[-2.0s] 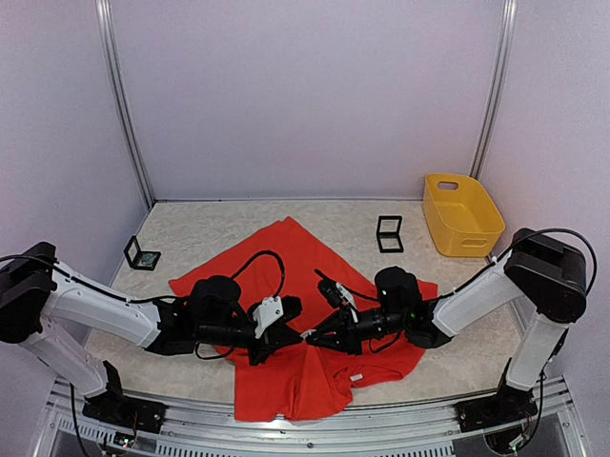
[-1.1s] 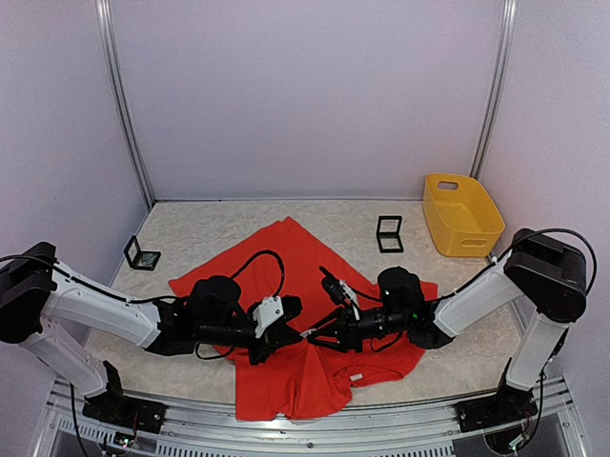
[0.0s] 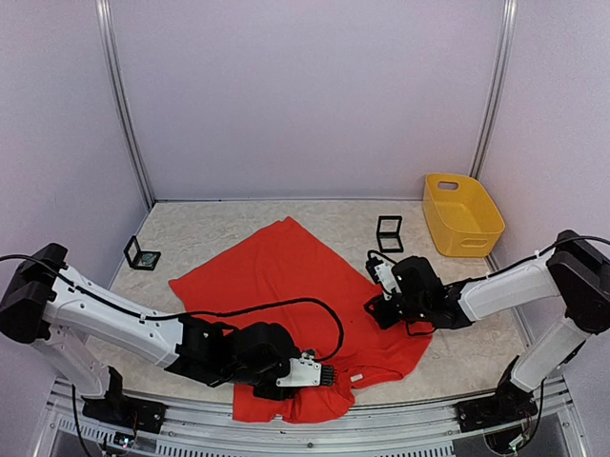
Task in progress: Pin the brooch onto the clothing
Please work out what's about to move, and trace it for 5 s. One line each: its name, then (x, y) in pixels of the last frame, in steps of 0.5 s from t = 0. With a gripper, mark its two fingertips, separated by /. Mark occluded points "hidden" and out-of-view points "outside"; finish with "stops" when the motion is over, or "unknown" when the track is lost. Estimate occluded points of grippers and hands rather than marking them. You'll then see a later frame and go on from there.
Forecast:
robot's left gripper: (303, 360)/(301, 384) (237, 290)/(249, 295) (237, 268)/(250, 270) (185, 226)/(205, 223) (150, 239)/(170, 232) (140, 255)/(163, 248) (143, 258)/(160, 252) (155, 262)/(168, 258) (154, 265)/(175, 262) stops
robot's right gripper: (366, 307)/(373, 303) (387, 290)/(391, 288) (379, 263)/(382, 261) (332, 323)/(337, 312) (330, 317)/(337, 303) stops

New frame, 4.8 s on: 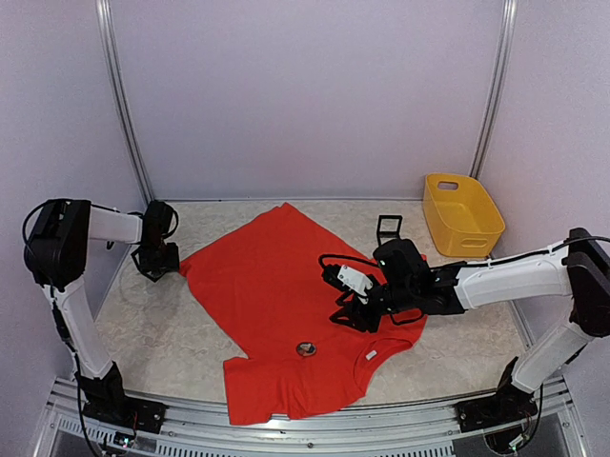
robot's left gripper: (152, 268)/(173, 266) (153, 269)/(172, 267) (150, 269)/(169, 269) (148, 267)/(169, 273) (147, 271)/(162, 278) (149, 269)/(161, 275) (152, 267)/(163, 272) (155, 268)/(163, 271) (157, 268)/(161, 270) stops

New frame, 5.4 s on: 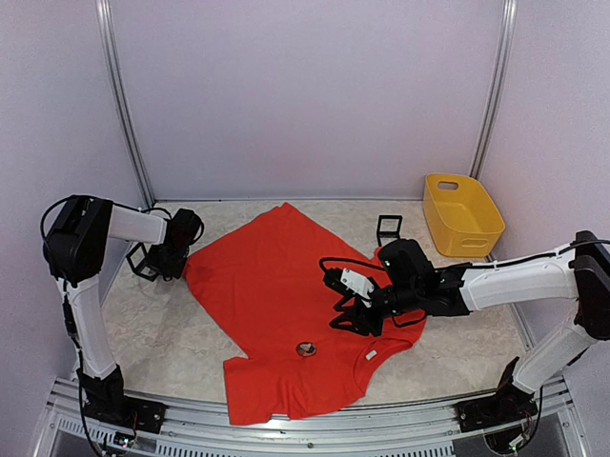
round blue-green brooch with white back: hidden hidden hidden hidden (225, 177) (294, 224) (302, 234) (303, 240) (306, 238) stops
robot's left gripper: (157, 268)/(160, 270) (156, 268)/(158, 269) (155, 267)/(155, 267) (151, 243)/(152, 243) (222, 175)/(222, 175) (291, 223)/(291, 223) (295, 228)/(295, 228) (297, 223)/(299, 236) (301, 228)/(302, 234) (301, 232)/(301, 234) (304, 235)/(304, 235)
robot's right gripper: (331, 325)/(335, 310) (331, 326)/(335, 310) (330, 326)/(334, 311) (331, 322)/(335, 307) (338, 254)/(340, 236) (311, 244)/(307, 225) (307, 248)/(305, 238) (310, 240)/(310, 240) (313, 240)/(313, 239) (316, 236)/(315, 235) (314, 246)/(312, 233)

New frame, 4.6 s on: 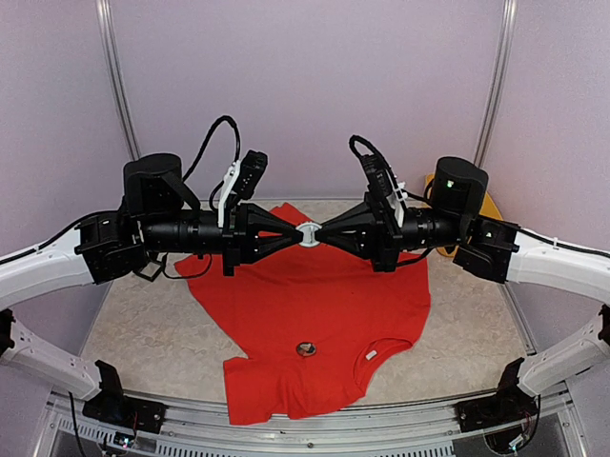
round blue-green brooch with white back: (310, 234) (311, 237) (312, 240) (313, 242) (315, 247) (314, 245) (333, 266) (355, 292) (356, 296) (355, 298) (351, 309)
robot's left gripper: (301, 233)/(301, 234) (305, 236)/(305, 236) (306, 245)/(306, 245) (308, 245)/(308, 246) (306, 247)/(306, 247) (306, 247)/(306, 247) (287, 216)/(302, 240) (241, 295)/(254, 297) (319, 319)/(328, 335) (331, 340)/(335, 356) (332, 353)/(332, 353)
robot's right gripper: (316, 235)/(315, 235) (312, 244)/(311, 237) (312, 244)/(312, 243) (311, 244)/(311, 237) (334, 272)/(328, 249) (324, 248)/(323, 243) (332, 230)/(332, 230) (362, 297)/(362, 297) (361, 297)/(361, 297) (361, 299)/(361, 299) (362, 308)/(362, 308)

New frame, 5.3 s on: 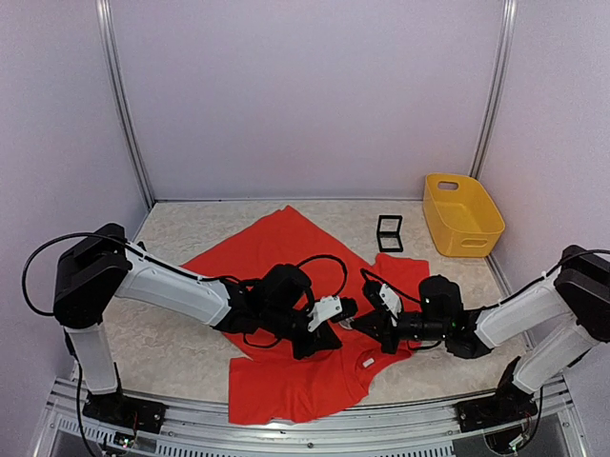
round blue-green brooch with white back: (347, 323) (345, 332) (347, 340) (345, 341) (342, 342) (339, 342) stops
robot's left gripper: (339, 346)/(339, 346) (341, 345)/(341, 345) (341, 345)/(341, 345) (338, 343)/(339, 350) (327, 328)/(330, 341) (330, 340)/(331, 347) stops
robot's right gripper: (352, 324)/(352, 324) (351, 337)/(352, 336) (353, 345)/(353, 344) (352, 344)/(352, 344) (349, 347)/(349, 347) (346, 346)/(346, 346) (345, 345)/(346, 345) (346, 345)/(346, 345) (346, 365)/(347, 348) (347, 367)/(350, 350) (333, 352)/(337, 326)

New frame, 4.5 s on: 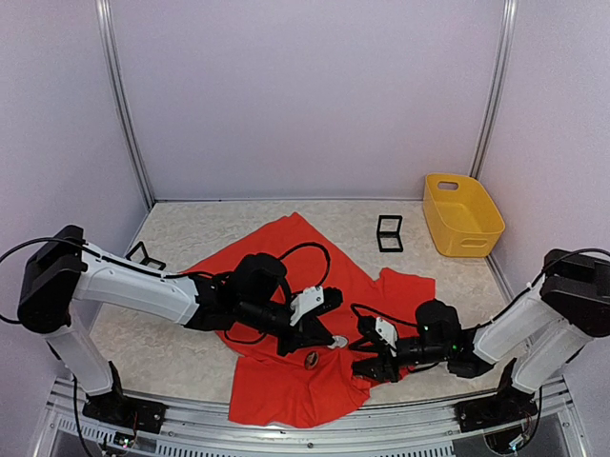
round blue-green brooch with white back: (338, 342) (337, 340) (336, 342) (336, 341) (336, 341) (336, 337) (336, 332) (336, 331) (336, 326) (336, 329) (334, 342)
robot's left gripper: (333, 341)/(333, 341) (332, 340)/(332, 340) (331, 341)/(331, 341) (330, 341)/(330, 341) (330, 341)/(330, 341) (330, 339)/(330, 339) (331, 337)/(331, 337) (330, 335)/(330, 335) (333, 328)/(333, 328) (332, 330)/(332, 330) (337, 356)/(337, 375)
robot's right gripper: (346, 366)/(349, 348) (333, 352)/(337, 326) (365, 354)/(373, 330) (343, 351)/(350, 321) (331, 348)/(334, 330) (331, 342)/(334, 331) (334, 338)/(335, 332) (332, 336)/(334, 330) (336, 329)/(338, 325) (341, 330)/(345, 323) (367, 301)/(374, 296)

